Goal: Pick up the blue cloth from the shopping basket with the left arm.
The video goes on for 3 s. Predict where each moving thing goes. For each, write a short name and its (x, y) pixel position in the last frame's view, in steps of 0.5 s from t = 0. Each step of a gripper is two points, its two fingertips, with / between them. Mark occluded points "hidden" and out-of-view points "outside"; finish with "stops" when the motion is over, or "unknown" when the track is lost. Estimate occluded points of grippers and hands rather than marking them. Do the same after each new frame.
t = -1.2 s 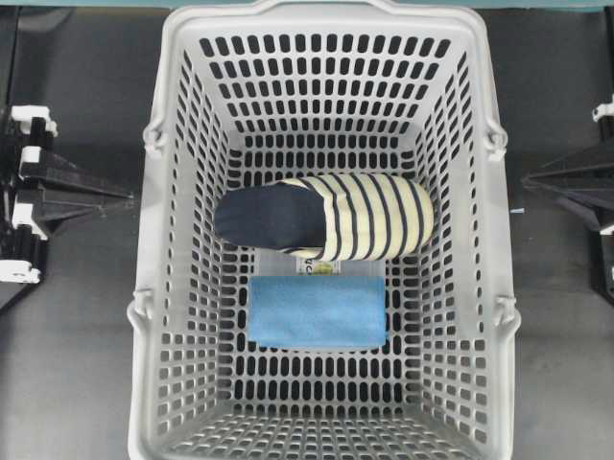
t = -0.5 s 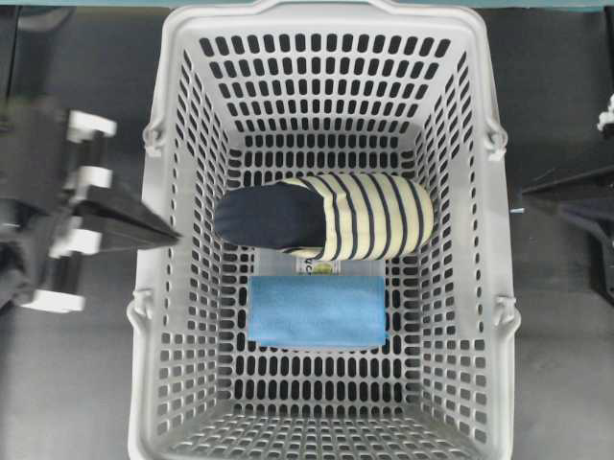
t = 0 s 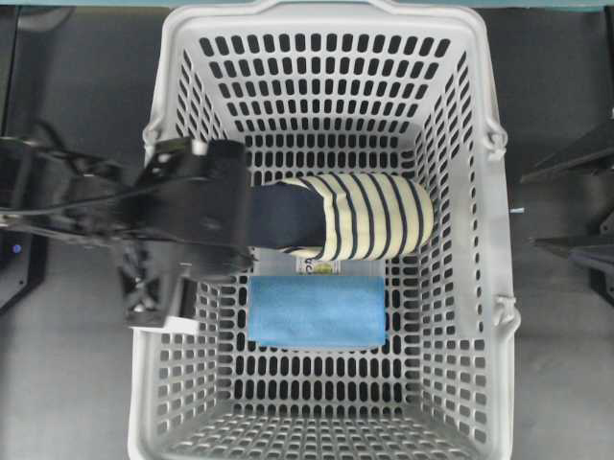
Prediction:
blue cloth: (317, 311) (317, 311) (317, 311) (315, 310) (313, 307) (322, 295) (323, 285)
robot's left gripper: (273, 255)/(271, 264) (343, 259)/(341, 334) (347, 278)/(346, 347) (335, 290)/(334, 334) (344, 295)/(344, 310) (343, 265)/(343, 285) (358, 262)/(358, 283)
robot's right gripper: (570, 246)/(556, 158) (580, 243)/(566, 153) (587, 238)/(572, 150) (598, 237)/(582, 148) (595, 238)/(580, 151) (594, 239)/(578, 154) (595, 234)/(580, 148)

